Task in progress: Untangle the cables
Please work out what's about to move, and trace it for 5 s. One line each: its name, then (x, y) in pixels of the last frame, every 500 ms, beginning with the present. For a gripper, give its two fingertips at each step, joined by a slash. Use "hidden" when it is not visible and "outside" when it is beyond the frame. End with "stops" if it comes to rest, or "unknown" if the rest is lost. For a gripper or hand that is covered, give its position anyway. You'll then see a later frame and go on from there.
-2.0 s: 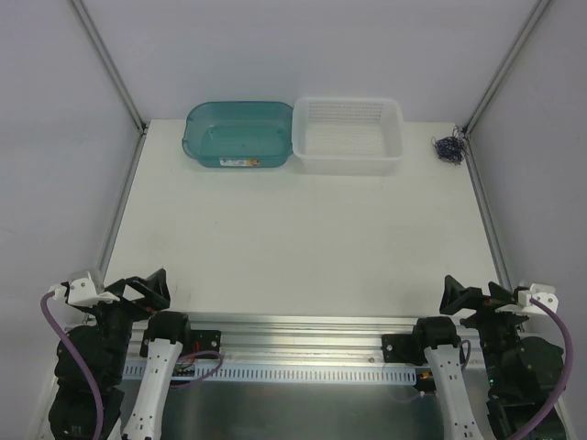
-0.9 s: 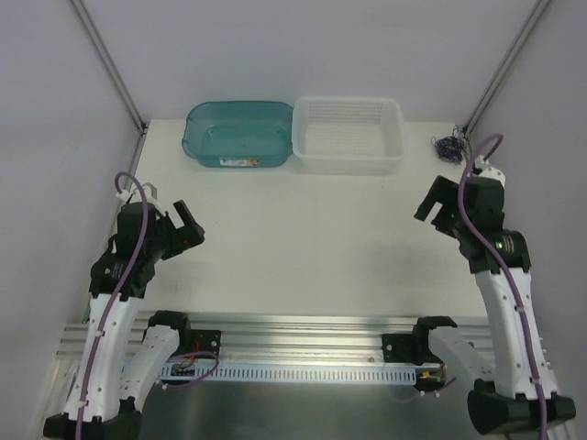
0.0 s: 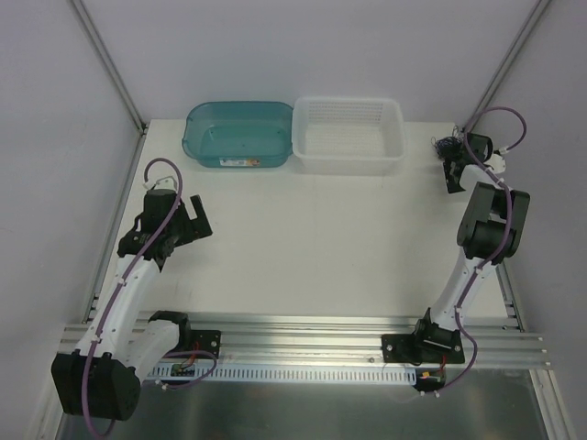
tangled bundle of dark cables: (449, 148) (449, 148) (444, 158) (381, 194) (305, 242) (302, 261) (304, 261) (304, 261) (304, 262) (309, 254) (317, 250)
single thin dark cable: (449, 148) (449, 148) (444, 158) (381, 194) (305, 242) (302, 261) (304, 261) (304, 261) (304, 262) (310, 254) (320, 250)
robot's left gripper: (176, 235)/(208, 226) (177, 237)/(209, 228) (178, 235)/(210, 225) (196, 234)/(226, 227) (215, 236)/(241, 232) (236, 244)/(260, 244) (262, 255)/(286, 256) (280, 248)/(300, 258) (291, 258)/(292, 259) (282, 250)/(283, 250) (264, 244)/(265, 244)
robot's right gripper: (444, 155)/(449, 181) (452, 141)/(451, 162) (443, 169)/(443, 169) (417, 192)/(417, 192) (316, 245)/(316, 245) (314, 250)/(334, 251) (322, 254)/(342, 251) (328, 262)/(348, 259) (311, 265)/(329, 262) (327, 259)/(327, 259) (360, 240)/(360, 240)

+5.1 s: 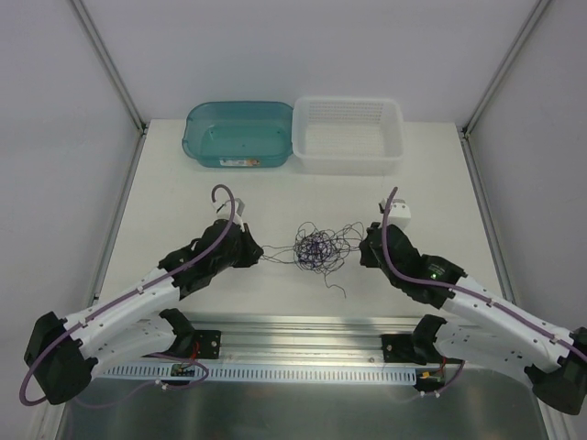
tangled bundle of dark cables: (318, 249) (296, 272) (296, 272) (296, 272) (294, 272) (283, 269) (255, 261) (241, 259) (223, 255) (194, 242) (208, 243)
single thin dark cable: (322, 249) (302, 272) (302, 272) (302, 272) (300, 272) (295, 269) (291, 261) (336, 248) (383, 238) (428, 239) (453, 254)
robot's left gripper: (261, 250)/(262, 250) (248, 263)/(271, 261) (274, 273)/(298, 277) (288, 275)/(313, 281) (297, 277)/(298, 277) (296, 278)/(297, 278) (254, 266)/(255, 266) (238, 264)/(239, 263) (219, 252)/(220, 251) (190, 236)/(191, 236) (200, 217)/(201, 216)
robot's right gripper: (362, 244)/(362, 244) (349, 255)/(368, 254) (334, 269)/(351, 268) (330, 281)/(344, 280) (316, 286)/(328, 285) (323, 281)/(324, 281) (356, 262)/(356, 262) (434, 231)/(434, 231) (505, 217)/(505, 217) (517, 219)/(517, 219) (453, 227)/(453, 227)

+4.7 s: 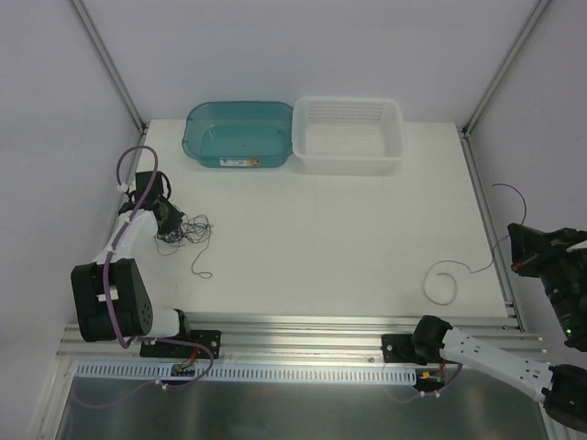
tangled bundle of dark cables: (182, 234) (226, 248) (256, 258) stops
single thin dark cable: (475, 257) (437, 253) (416, 254) (429, 267) (431, 286) (430, 285) (423, 271) (415, 246) (379, 166) (354, 119) (352, 149)
robot's left gripper: (178, 225)/(179, 224) (230, 231)/(231, 230) (237, 243)/(259, 239) (218, 225)/(246, 225) (216, 226)/(244, 227) (216, 227)/(244, 227) (217, 227)/(244, 227) (217, 228)/(244, 228) (216, 229)/(244, 229) stops
robot's right gripper: (514, 223)/(514, 223) (415, 224)/(415, 224) (360, 210)/(360, 210) (407, 254)/(414, 257) (416, 255)/(443, 274) (433, 258)/(453, 284) (435, 271)/(435, 271) (424, 222)/(424, 222) (395, 104)/(395, 104) (367, 77)/(367, 77) (349, 122)/(366, 131)

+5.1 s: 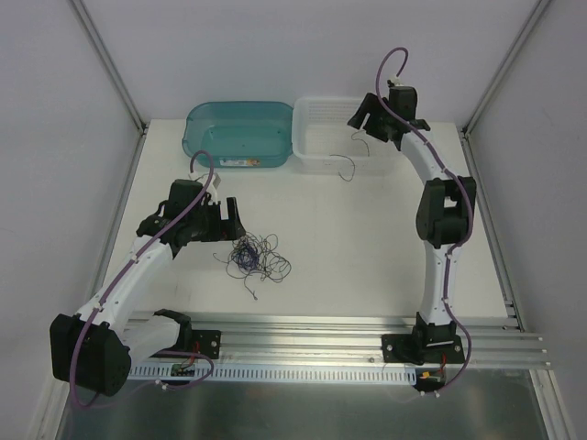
tangled bundle of dark cables: (255, 258) (255, 258) (255, 258) (255, 258) (255, 258) (255, 258) (255, 258) (255, 258) (255, 258) (262, 256) (271, 255)
single thin dark cable: (351, 152) (351, 152) (351, 152) (351, 152) (351, 138) (345, 137) (341, 141) stops
robot's left gripper: (217, 233)/(245, 232) (217, 233)/(245, 232) (217, 233)/(245, 232) (217, 233)/(245, 232) (217, 233)/(245, 232) (218, 234)/(245, 232) (221, 235)/(248, 234) (225, 257)/(250, 252) (216, 269)/(238, 259) (218, 275)/(239, 263) (227, 269)/(245, 260)
robot's right gripper: (350, 123)/(367, 131) (349, 153)/(365, 154) (345, 169)/(360, 171) (349, 170)/(350, 171) (349, 162)/(349, 162) (347, 120)/(365, 127) (335, 167)/(359, 170) (290, 262)/(312, 255) (260, 258)/(282, 249) (249, 260)/(257, 257) (272, 251)/(272, 251)

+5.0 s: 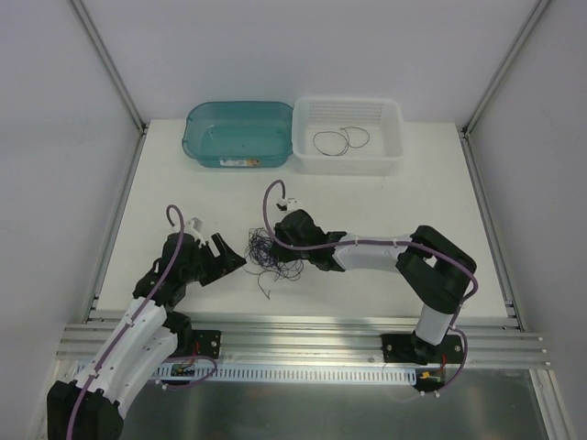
tangled bundle of dark cables: (271, 255) (280, 253) (282, 250) (287, 247) (292, 247) (296, 248) (297, 249) (293, 247) (289, 242) (287, 239) (305, 240)
robot's left gripper: (226, 270)/(244, 260) (246, 256)/(262, 253) (253, 248)/(263, 248) (265, 246)/(266, 246) (262, 249)/(263, 249) (262, 254)/(265, 254) (259, 257)/(270, 256) (266, 259)/(274, 260) (264, 255)/(273, 258) (264, 248)/(270, 249) (257, 244)/(257, 244)
robot's right gripper: (271, 252)/(271, 252) (284, 248)/(284, 248) (282, 247)/(282, 247) (284, 244)/(284, 244) (301, 239)/(301, 239) (301, 244)/(301, 244) (298, 245)/(298, 245) (294, 244)/(294, 244) (292, 236)/(292, 236) (289, 234)/(289, 234) (308, 237)/(308, 237)

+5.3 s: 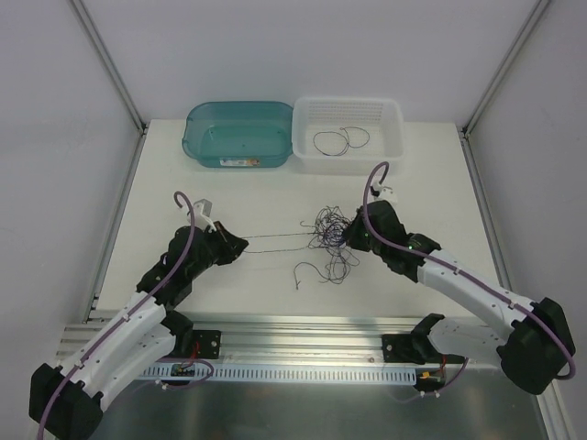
tangled bundle of dark cables: (332, 241) (361, 233) (358, 229) (356, 246) (345, 252) (349, 254) (380, 251) (379, 239) (320, 241) stops
robot's left gripper: (244, 240)/(245, 240) (225, 219)/(226, 218) (165, 186)/(166, 186) (186, 219)/(187, 219) (202, 215)/(203, 214) (194, 214)/(195, 214) (181, 223)/(182, 222) (161, 225)/(162, 225) (162, 226)/(168, 223) (196, 226)/(224, 219) (251, 244)/(277, 244)
robot's right gripper: (346, 233)/(346, 233) (376, 229)/(376, 229) (404, 241)/(404, 241) (391, 251)/(407, 257) (334, 239)/(359, 236) (319, 245)/(334, 242) (374, 226)/(374, 226) (415, 217)/(418, 219) (381, 239)/(396, 244) (353, 236)/(366, 237) (334, 232)/(334, 232)

